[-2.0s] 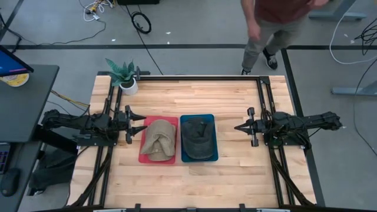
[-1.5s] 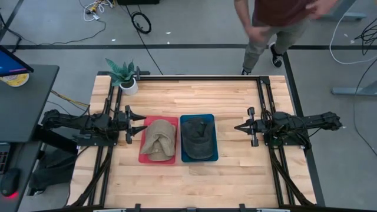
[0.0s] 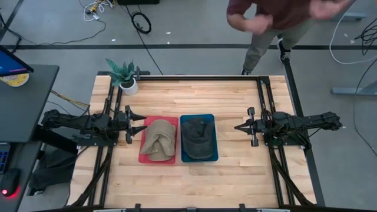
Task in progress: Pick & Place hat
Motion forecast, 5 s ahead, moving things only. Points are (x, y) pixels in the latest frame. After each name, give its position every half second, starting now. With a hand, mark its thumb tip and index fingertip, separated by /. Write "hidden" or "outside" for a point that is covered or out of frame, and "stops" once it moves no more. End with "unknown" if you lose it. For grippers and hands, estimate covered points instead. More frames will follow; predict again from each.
hand on the left: (270, 17)/(271, 22) (260, 22)/(259, 26) (252, 26)/(249, 29) outside outside outside outside outside outside outside outside
hand on the right: (312, 4)/(310, 12) (310, 9)/(310, 15) (308, 14)/(310, 18) outside outside outside outside outside outside outside outside

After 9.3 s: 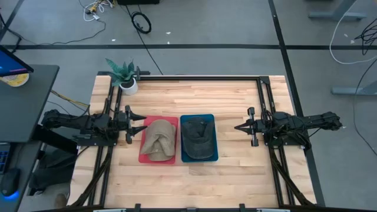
hand on the left: outside (0, 211)/(1, 198) (0, 192)/(1, 176) (0, 185)/(4, 170) stops

